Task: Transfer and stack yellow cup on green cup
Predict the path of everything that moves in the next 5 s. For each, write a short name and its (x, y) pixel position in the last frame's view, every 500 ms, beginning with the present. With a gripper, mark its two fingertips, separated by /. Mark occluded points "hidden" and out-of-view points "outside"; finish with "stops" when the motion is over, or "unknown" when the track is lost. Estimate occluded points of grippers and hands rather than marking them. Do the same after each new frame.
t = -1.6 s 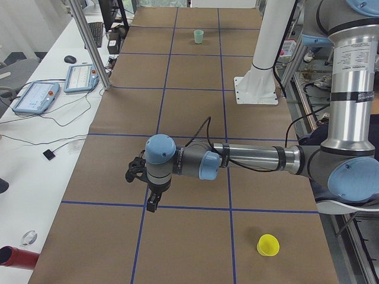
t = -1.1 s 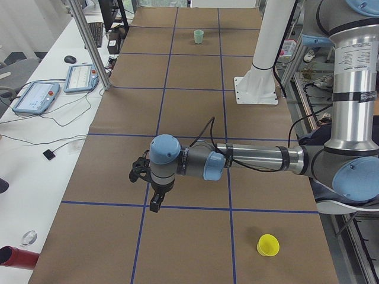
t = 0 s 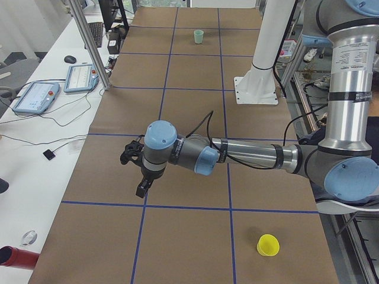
robot's left gripper: (143, 194)/(154, 175) (137, 186)/(150, 169) (139, 188)/(148, 168) (147, 195)/(146, 174) (157, 209)/(147, 191) (181, 233)/(160, 220) (202, 245)/(176, 237) (223, 261)/(195, 259) (225, 265)/(197, 266) (228, 258)/(202, 267) (249, 242)/(228, 258)
robot's right gripper: (184, 2)/outside (183, 1)/outside (186, 2)/outside (188, 3)/outside (190, 4)/outside (190, 4)/outside stops

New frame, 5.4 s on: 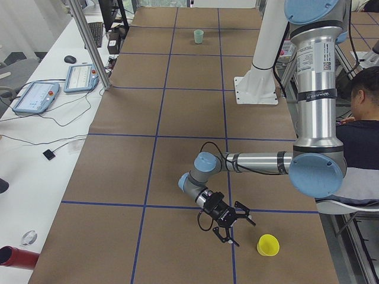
yellow cup: (268, 245) (268, 245) (268, 245) (269, 246) (271, 247) (273, 249) (273, 252) (266, 264) (259, 275) (254, 283) hidden
robot's left gripper: (255, 227)/(241, 246) (256, 219)/(246, 239) (257, 226)/(246, 246) (262, 237)/(252, 257) (268, 238)/(261, 259) (273, 240)/(267, 261) (273, 244)/(269, 260) (272, 247)/(266, 263) (272, 264)/(261, 278) outside outside

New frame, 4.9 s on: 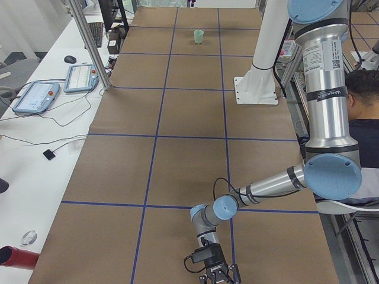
yellow cup: hidden hidden (162, 280) (149, 258) (125, 217) (102, 176) (114, 146) (134, 118) (151, 101) (168, 90) (180, 79)
robot's left gripper: outside outside outside (132, 270)/(125, 257) (94, 222)/(93, 208) (97, 182)/(102, 169) (110, 144)/(120, 133) (130, 120)/(142, 112) (150, 107)/(163, 104) (164, 97)/(177, 95) (176, 86)/(187, 85)
robot's right gripper: (193, 7)/(190, 3) (193, 8)/(190, 3) (192, 8)/(190, 3) (193, 8)/(191, 3) (193, 8)/(191, 4) (193, 8)/(191, 4) (191, 7)/(190, 3) (191, 7)/(190, 3) (191, 7)/(190, 3) (188, 5)/(187, 2) (182, 2)/(182, 1)

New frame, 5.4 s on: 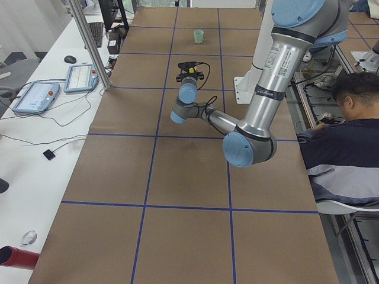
robot's left gripper: (185, 73)/(196, 72) (185, 67)/(195, 65) (184, 66)/(194, 64) (182, 68)/(192, 68) (182, 72)/(192, 72) (182, 72)/(192, 73) (183, 72)/(193, 72) stops
robot's right gripper: (177, 7)/(178, 8) (178, 28)/(179, 28) (184, 45)/(185, 44) (187, 51)/(189, 49) (191, 59)/(192, 56) (192, 63)/(192, 59) (191, 66)/(192, 62) (190, 67)/(191, 62) (190, 68)/(191, 64) (190, 68)/(190, 66) (189, 67)/(189, 67)

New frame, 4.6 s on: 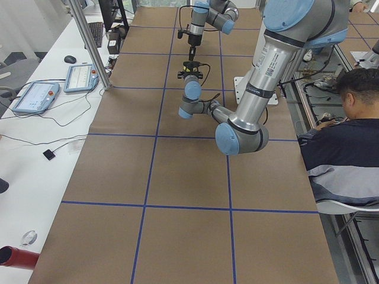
yellow cup: (189, 70) (188, 69) (187, 67) (178, 56) (169, 45) (166, 33) (167, 21) (173, 17) (178, 13) (183, 13) (184, 13)
robot's left gripper: (184, 71)/(195, 71) (184, 70)/(196, 71) (184, 72)/(198, 72) (184, 72)/(198, 72) (183, 72)/(197, 72) (177, 73)/(192, 72) (160, 84)/(173, 81) (140, 110)/(153, 104) (127, 141)/(141, 134) (119, 163)/(135, 154) (135, 198)/(147, 181)
robot's right gripper: (190, 67)/(190, 66) (189, 67)/(189, 67) (188, 66)/(188, 66) (182, 59)/(183, 58) (170, 44)/(170, 44) (166, 27)/(166, 27) (168, 18)/(168, 18) (172, 12)/(172, 12) (180, 10)/(180, 10) (185, 10)/(185, 10) (185, 11)/(185, 10)

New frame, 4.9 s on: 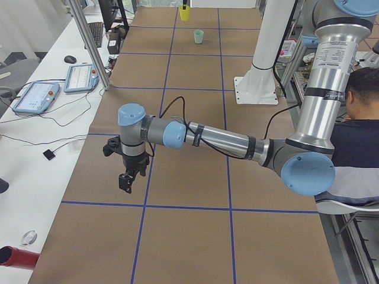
yellow cup: (184, 13) (186, 14) (193, 19) (197, 25) (199, 26) (199, 26) (199, 29) (199, 32) stops
robot's left gripper: (129, 191)/(143, 176) (159, 213)/(166, 192) (170, 214)/(175, 191) stops
robot's right gripper: (185, 10)/(185, 10) (186, 11)/(186, 11) (193, 17)/(193, 17) (198, 24)/(198, 23) (200, 23)/(200, 23) (199, 23)/(199, 23) (198, 24)/(198, 22) (197, 24)/(197, 20) (193, 17)/(192, 13) (190, 8)/(189, 3) (193, 8)/(193, 2)

